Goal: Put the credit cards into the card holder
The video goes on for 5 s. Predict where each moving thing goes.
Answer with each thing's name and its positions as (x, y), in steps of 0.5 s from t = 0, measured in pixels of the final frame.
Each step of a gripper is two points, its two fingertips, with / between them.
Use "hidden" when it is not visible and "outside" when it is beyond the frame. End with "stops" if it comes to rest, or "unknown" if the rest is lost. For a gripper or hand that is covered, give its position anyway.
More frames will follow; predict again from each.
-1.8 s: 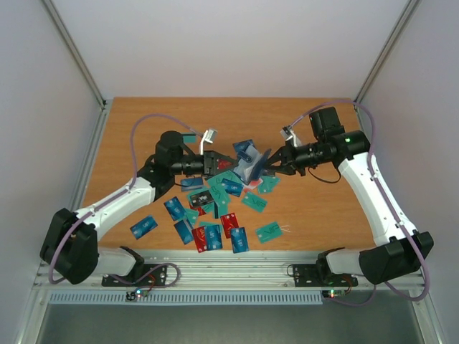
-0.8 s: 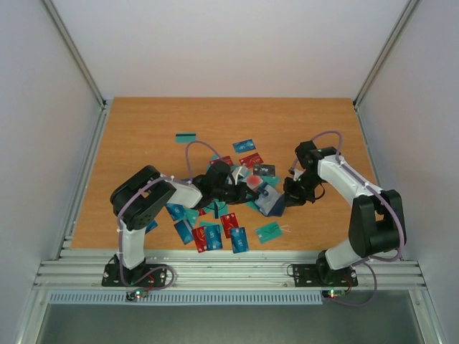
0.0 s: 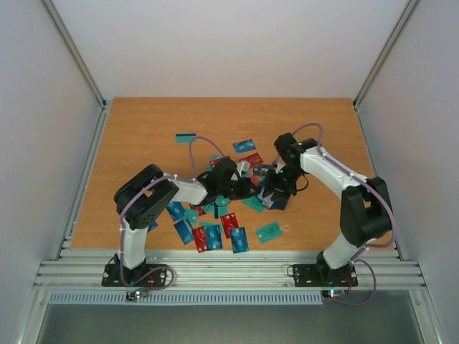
robot's left gripper: (260, 191)/(260, 191) (260, 191)/(260, 191) (260, 191)/(260, 191) (260, 190)/(261, 190) (260, 190)/(261, 190) (260, 192)/(260, 192) (259, 193)/(260, 193) (259, 193)/(260, 193) (259, 193)/(260, 193) (250, 197)/(259, 195) (237, 199)/(251, 198)
robot's right gripper: (263, 196)/(271, 199) (263, 197)/(271, 198) (262, 196)/(271, 198) (268, 197)/(278, 199) (286, 208)/(296, 208) (275, 192)/(282, 195) (259, 182)/(262, 184) (270, 185)/(272, 186) (279, 199)/(281, 200) (277, 207)/(279, 209) (270, 200)/(272, 201)

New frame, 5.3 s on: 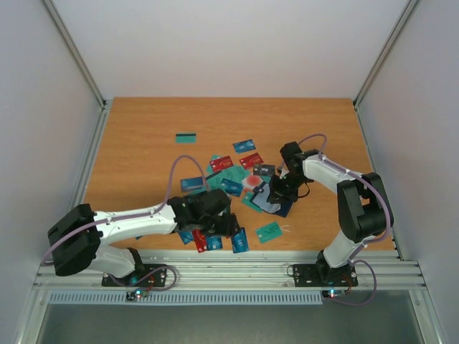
blue credit card: (240, 240) (240, 240) (240, 240) (240, 240) (240, 235) (243, 222) (255, 198) (267, 182) (273, 176) (271, 172) (273, 169)
robot's left gripper: (224, 231)/(240, 231) (225, 251)/(241, 247) (230, 255)/(244, 248) (236, 253)/(243, 248) (238, 251)/(240, 249) (243, 237)/(243, 237) (248, 209)/(248, 209) (261, 189)/(261, 189) (265, 184)/(265, 184) (262, 179)/(262, 179) (265, 177)/(265, 177)
robot's right gripper: (268, 201)/(271, 202) (269, 206)/(272, 208) (270, 205)/(272, 207) (270, 206)/(272, 207) (270, 206)/(272, 207) (271, 206)/(273, 207) (274, 205)/(276, 206) (274, 196)/(276, 200) (275, 185)/(277, 190) (278, 174)/(279, 180) (278, 169)/(278, 173)

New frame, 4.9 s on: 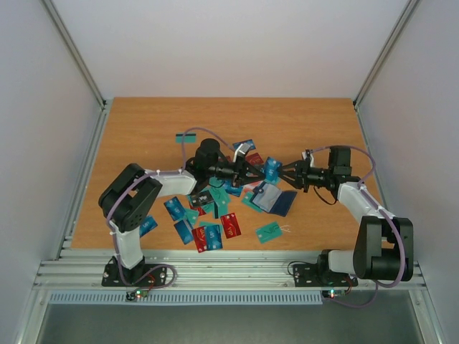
dark blue card holder: (274, 199) (274, 199) (274, 199) (274, 199) (274, 199) (274, 199) (274, 199) (274, 199) (277, 201) (284, 205) (283, 206)
blue credit card: (273, 169) (275, 169) (276, 171) (276, 179) (275, 187) (268, 187) (264, 186) (264, 187) (272, 191) (282, 201) (284, 202)
robot's left gripper: (265, 177)/(265, 177) (266, 178)/(266, 178) (268, 179)/(268, 179) (254, 186)/(257, 182) (246, 196)/(248, 196) (249, 203)/(251, 203) (253, 201)/(253, 201) (253, 202)/(254, 202) (252, 203)/(252, 203) (256, 198)/(257, 198) (276, 198)/(277, 198)
robot's right gripper: (278, 169)/(278, 174) (278, 165)/(278, 167) (278, 168)/(278, 169) (281, 174)/(281, 175) (275, 186)/(275, 186) (268, 192)/(268, 192) (266, 187)/(267, 188) (267, 191)/(267, 191) (277, 196)/(278, 196) (282, 203)/(282, 203) (283, 198)/(284, 199)

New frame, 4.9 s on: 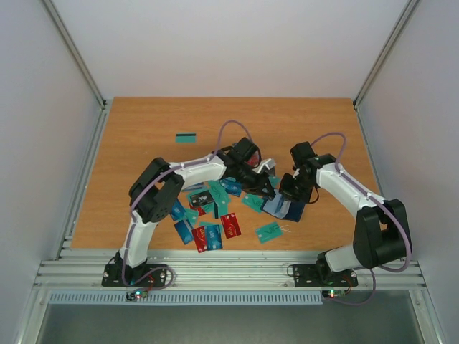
blue credit card: (283, 201) (287, 207) (288, 210) (287, 207) (286, 204) (287, 202) (285, 200) (284, 200) (282, 202) (281, 202) (278, 204)
robot's left gripper: (274, 196)/(275, 196) (272, 208)/(272, 208) (271, 207)/(271, 207) (269, 207)/(270, 207) (267, 206)/(268, 206) (266, 200)/(267, 200) (259, 198)/(260, 198) stops
robot's right gripper: (283, 198)/(283, 198) (290, 206)/(290, 206) (289, 207)/(290, 207) (290, 204)/(290, 205) (289, 201)/(289, 202) (290, 199)/(291, 199) (288, 199)/(288, 199) (288, 196)/(288, 196) (286, 199)/(286, 199) (285, 200)/(285, 200) (282, 202)/(282, 202)

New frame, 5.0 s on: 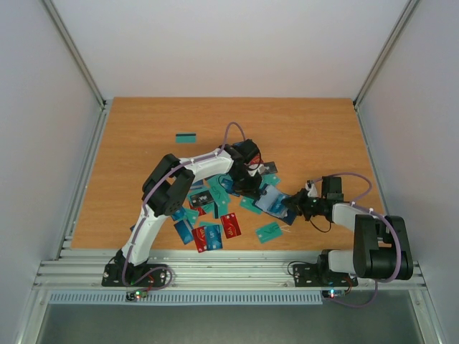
blue credit card: (278, 204) (279, 206) (278, 205) (276, 202) (273, 200) (271, 201) (272, 203) (272, 204) (272, 205) (271, 204) (269, 203)
robot's left gripper: (258, 199)/(258, 199) (254, 198)/(255, 198) (249, 191)/(250, 191) (252, 196)/(253, 196) (253, 196)/(254, 197) (253, 198)/(255, 198) (254, 198)/(256, 198) (255, 198)/(257, 198) (256, 198)/(257, 198) (255, 198)/(257, 198) (252, 204)/(254, 204)
robot's right gripper: (282, 202)/(282, 202) (282, 205)/(282, 205) (281, 202)/(281, 202) (281, 198)/(281, 198) (277, 196)/(277, 197) (274, 199)/(276, 202) (274, 201)/(280, 207) (271, 203)/(279, 210) (267, 203)/(276, 210) stops

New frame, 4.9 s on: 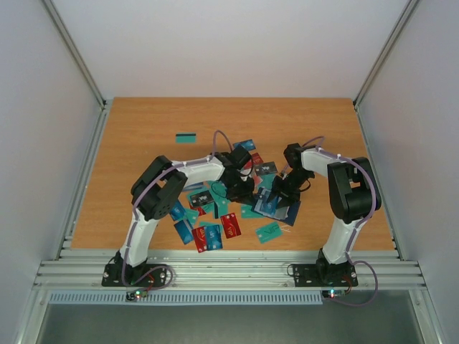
robot's left gripper: (253, 204)/(255, 204) (249, 196)/(254, 196) (250, 204)/(255, 204) (245, 204)/(250, 204) (247, 206)/(250, 206) (250, 209)/(252, 209) (251, 211)/(253, 211) (244, 206)/(249, 207) (256, 211)/(261, 211) stops
robot's right gripper: (267, 202)/(276, 207) (266, 204)/(272, 208) (262, 203)/(269, 208) (260, 202)/(269, 208) (262, 206)/(272, 212) (261, 208)/(273, 214) (257, 204)/(272, 212) (260, 208)/(276, 215) (264, 212)/(276, 216) (269, 216)/(274, 217) (269, 217)/(270, 218)

